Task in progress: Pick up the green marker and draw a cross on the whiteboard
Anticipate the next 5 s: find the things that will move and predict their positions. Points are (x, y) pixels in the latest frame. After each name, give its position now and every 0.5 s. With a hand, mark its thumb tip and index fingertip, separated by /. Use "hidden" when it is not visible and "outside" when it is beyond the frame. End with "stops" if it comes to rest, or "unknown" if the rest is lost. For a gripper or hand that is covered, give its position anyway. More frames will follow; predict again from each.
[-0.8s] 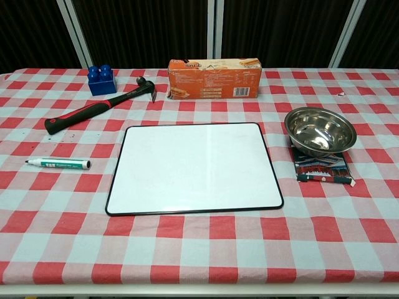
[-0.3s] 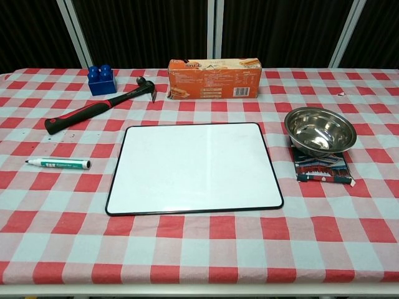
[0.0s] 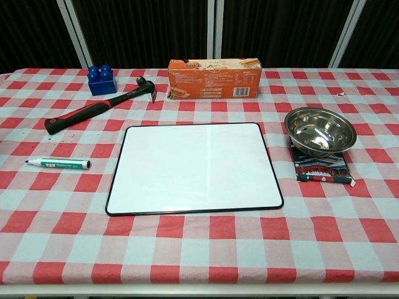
green and white marker: (59, 163) (59, 163) (59, 163) (60, 165) (64, 166) (94, 144) (126, 135) (142, 138) (154, 144) (172, 135) (172, 135)
left robot hand: outside (32, 149)/(31, 135) (44, 159)/(42, 145) (62, 169)/(57, 158) (76, 171)/(65, 160) (104, 147)/(92, 139) (133, 136)/(122, 130) (148, 139)/(138, 133) (161, 146)/(151, 140) (180, 136)/(169, 130) (179, 136)/(168, 130)

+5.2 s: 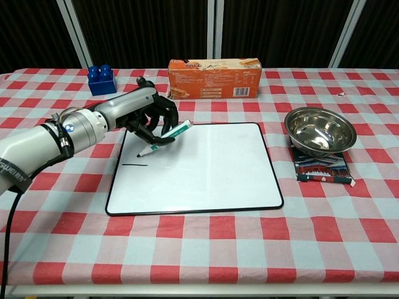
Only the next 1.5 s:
green and white marker: (166, 138) (165, 159) (141, 130) (80, 139)
left robot hand: (174, 140)/(163, 134) (174, 162)/(162, 155) (151, 133)/(139, 126) (90, 145)/(79, 136)

